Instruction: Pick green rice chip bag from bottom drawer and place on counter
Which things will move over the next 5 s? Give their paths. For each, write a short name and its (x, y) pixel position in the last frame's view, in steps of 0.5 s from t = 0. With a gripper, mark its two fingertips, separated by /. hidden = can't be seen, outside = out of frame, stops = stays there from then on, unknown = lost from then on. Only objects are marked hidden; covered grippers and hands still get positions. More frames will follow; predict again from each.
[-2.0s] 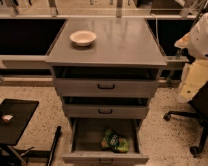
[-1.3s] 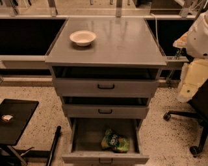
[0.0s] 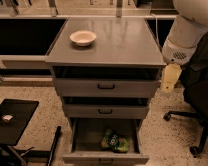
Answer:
robot gripper with yellow fingers: (163, 52)/(165, 96) (164, 66)/(173, 115) (167, 87)/(176, 147) (161, 117)/(170, 161) (155, 131)/(163, 165) (148, 137)/(157, 165) (142, 143)/(150, 165) (136, 145)/(142, 165) (129, 146)/(133, 165) (126, 146)/(126, 165) (129, 141)/(124, 165)

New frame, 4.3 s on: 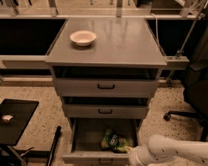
robot gripper with yellow fingers: (125, 147)/(127, 165) (128, 143)/(124, 165) (131, 138)/(122, 165) (133, 136)/(119, 165) (130, 137)/(114, 165) (126, 141)/(109, 165) (124, 143)/(106, 165) (123, 141)/(105, 164) (121, 133)/(104, 156) (121, 133)/(104, 155) (121, 130)/(104, 151)

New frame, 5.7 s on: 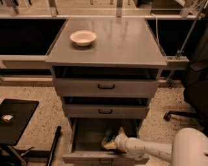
green rice chip bag: (115, 142) (115, 142) (115, 141) (115, 141) (115, 140) (115, 140) (115, 139) (116, 140) (116, 136) (111, 126) (106, 121)
robot gripper with yellow fingers: (121, 127)/(104, 147) (120, 127)/(103, 145) (119, 128)/(104, 145) (118, 130)/(105, 145) (116, 132)/(106, 145) (115, 133)/(107, 143) (115, 134)/(108, 142) (115, 134)/(108, 142) (115, 131)/(109, 138) (109, 120)/(102, 129) (102, 115)/(95, 127)

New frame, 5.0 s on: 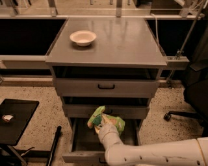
green rice chip bag: (106, 121) (102, 123) (102, 123) (111, 123) (111, 120) (112, 113) (114, 100) (114, 97) (113, 89) (109, 82) (108, 83)
robot gripper with yellow fingers: (102, 115)/(95, 127) (98, 116)/(91, 129) (98, 116)/(91, 129) (105, 117)/(97, 131) (104, 113)/(96, 128) (106, 106)/(97, 121) (108, 92)/(100, 106) (108, 90)/(100, 103) (108, 82)/(100, 96) (105, 74)/(97, 86) (106, 72)/(97, 84)

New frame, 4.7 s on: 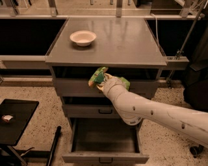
green rice chip bag: (109, 82) (107, 84) (107, 81) (107, 77) (104, 59) (101, 41) (100, 42) (101, 35) (101, 24) (105, 21) (116, 36)
robot gripper with yellow fingers: (105, 74)/(97, 86) (107, 72)/(98, 84) (108, 67)/(98, 80) (108, 64)/(99, 76) (103, 46)/(94, 60) (98, 28)/(88, 43) (98, 30)/(88, 44) (100, 24)/(91, 36) (98, 13)/(91, 26) (100, 12)/(93, 25) (110, 29)/(104, 42)

